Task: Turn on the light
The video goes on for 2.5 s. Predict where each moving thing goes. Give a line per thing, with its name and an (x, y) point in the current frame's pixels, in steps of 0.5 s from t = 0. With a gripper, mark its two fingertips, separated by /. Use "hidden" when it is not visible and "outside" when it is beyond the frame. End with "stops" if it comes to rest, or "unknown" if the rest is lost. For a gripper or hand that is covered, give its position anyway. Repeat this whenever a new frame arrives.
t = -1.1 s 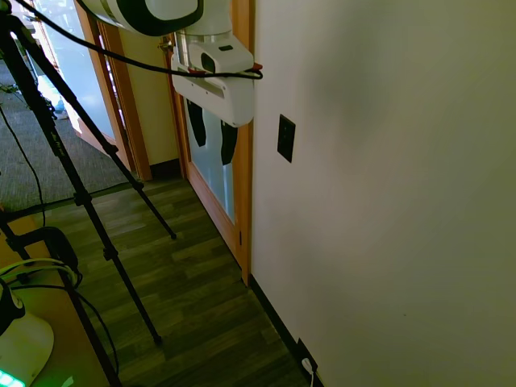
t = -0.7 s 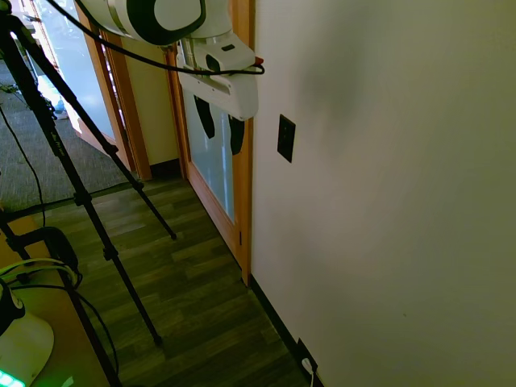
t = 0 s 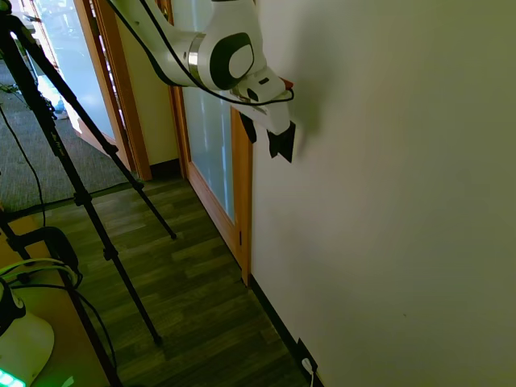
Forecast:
robot gripper: (254, 143)/(273, 157) (266, 142)/(282, 157) (271, 142)/(283, 154) (276, 141)/(283, 148) (279, 136)/(284, 141) (281, 133)/(284, 136)

